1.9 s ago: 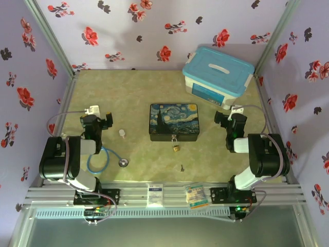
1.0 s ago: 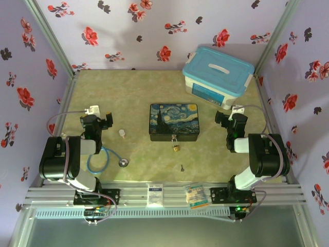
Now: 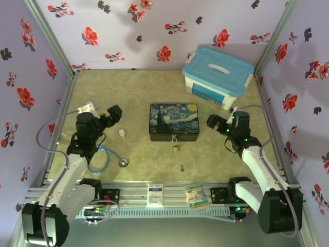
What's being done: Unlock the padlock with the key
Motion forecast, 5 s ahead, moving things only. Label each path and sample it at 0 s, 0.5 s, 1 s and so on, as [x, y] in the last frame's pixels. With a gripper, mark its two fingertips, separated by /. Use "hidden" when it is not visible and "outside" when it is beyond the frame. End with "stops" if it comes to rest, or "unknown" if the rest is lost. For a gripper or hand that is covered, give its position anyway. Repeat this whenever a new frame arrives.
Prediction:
small metal key: [182, 168] [182, 168] hidden hidden hidden hidden hidden [183, 161] [181, 159] [178, 158] hidden
robot's left gripper: [104, 113]/[117, 106] [135, 133]/[149, 129] [144, 142]/[159, 139] [144, 142]/[159, 139] [146, 142]/[160, 139] [147, 143]/[161, 140] [153, 144]/[167, 142] [170, 145]/[178, 146] [178, 147]/[183, 149] [180, 151]/[180, 151] [172, 141]/[172, 141]
robot's right gripper: [211, 118]/[225, 125] [188, 150]/[201, 151] [177, 166]/[187, 164] [179, 168]/[186, 167] [181, 170]/[187, 169] [183, 169]/[184, 169] [187, 167]/[188, 167] [186, 163]/[186, 162] [178, 162]/[178, 162] [178, 159]/[178, 159] [171, 147]/[182, 140]

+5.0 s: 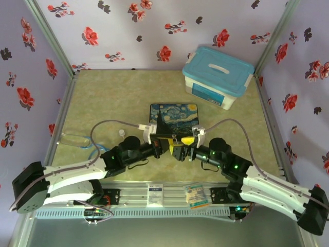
small metal key: hidden [167, 139] [167, 137] [168, 135] [168, 136] [169, 136] [169, 136] [168, 135] [180, 141] [190, 147] [196, 151]
robot's left gripper: [172, 140]/[172, 140] [167, 131]/[168, 131] [169, 129]/[169, 129] [169, 128]/[169, 128] [169, 127]/[170, 127] [170, 127]/[170, 127] [170, 127]/[170, 127] [170, 127]/[170, 127] [155, 129]/[166, 127] [161, 141]/[176, 141] [168, 142]/[179, 143]
robot's right gripper: [171, 146]/[182, 140] [170, 137]/[171, 135] [168, 137]/[168, 136] [168, 137]/[168, 136] [168, 139]/[168, 138] [169, 139]/[169, 138] [169, 138]/[169, 137] [168, 137]/[168, 137] [178, 141]/[178, 141] [195, 154]/[195, 154] [198, 154]/[198, 154]

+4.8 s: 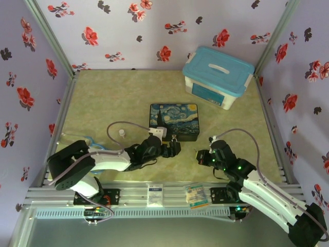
small metal key: [196, 151] [195, 152] [195, 152] [193, 152] [191, 151] [191, 151] [191, 152] stops
robot's left gripper: [167, 143]/[180, 144] [171, 143]/[179, 143] [175, 143]/[180, 143] [175, 144]/[179, 143] [173, 144]/[180, 144] [174, 146]/[180, 146] [174, 148]/[180, 148] [175, 149]/[180, 149] [176, 149]/[180, 149] [178, 149]/[179, 149] [174, 150]/[178, 150]
robot's right gripper: [198, 154]/[198, 154] [197, 155]/[198, 155] [197, 155]/[197, 155] [195, 155]/[196, 155] [193, 155]/[193, 155] stops

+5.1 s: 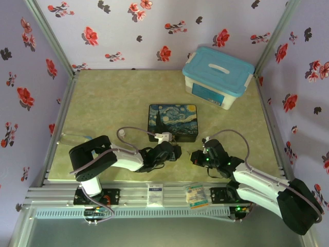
brass padlock: [175, 145] [176, 145] [176, 145] [177, 145] [178, 144] [178, 143] [179, 142] stops
robot's left gripper: [173, 149]/[179, 148] [173, 146]/[181, 146] [174, 145]/[180, 145] [180, 146]/[181, 146] [181, 146]/[182, 146] [181, 144]/[182, 143] [181, 143]/[182, 142] stops
robot's right gripper: [191, 156]/[192, 156] [192, 155]/[192, 155] [193, 157]/[193, 157] [191, 158]/[191, 158] [189, 156]/[190, 156] [185, 157]/[186, 157] [186, 154]/[186, 154] stops

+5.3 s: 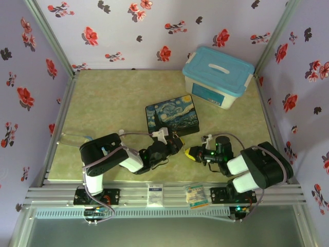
small metal key: [184, 149] [185, 149] [186, 149] [187, 146] [190, 145] [199, 145] hidden hidden [191, 138] stops
Starry Night tin box: [172, 118] [172, 117] [172, 117] [173, 118] [175, 119] [177, 121] stops
robot's left gripper: [182, 141]/[183, 140] [182, 141]/[183, 140] [182, 141]/[183, 140] [184, 141]/[185, 140] [184, 141]/[185, 141] [184, 143]/[185, 143] [184, 144]/[186, 144] [179, 147]/[187, 145] [183, 138]/[190, 137] [184, 136]/[188, 136] [185, 132]/[188, 132]
robot's right gripper: [186, 152]/[186, 152] [187, 151]/[187, 151] [188, 150]/[188, 151] [188, 146]/[188, 147] [191, 147]/[191, 147] [202, 150]/[203, 150] [201, 156]/[201, 157] [200, 146]/[200, 146] [193, 133]/[193, 134] [192, 133]/[192, 133] [190, 136]/[190, 136]

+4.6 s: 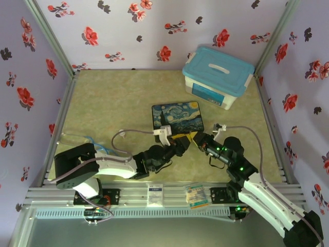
small metal key: [190, 135] [190, 136] [191, 137] [191, 138] [190, 135] [188, 135] [187, 135] [187, 135] [187, 136] [191, 140] [199, 145]
robot's left gripper: [184, 135]/[189, 135] [185, 131]/[187, 131] [187, 134]/[194, 135] [190, 133]/[190, 133] [186, 130]/[186, 130] [187, 133]/[187, 133] [186, 131]/[186, 131] [187, 131]/[187, 131] [186, 131]/[187, 131] [175, 125]/[184, 122] [176, 140]/[187, 139]
robot's right gripper: [191, 134]/[191, 134] [190, 137]/[190, 137] [191, 137]/[191, 137] [192, 137]/[192, 138] [193, 137]/[197, 141] [189, 135]/[190, 134] [188, 134]/[188, 134] [188, 134]/[188, 135] [188, 135]/[188, 135] [193, 140]/[193, 140] [202, 146]/[202, 146]

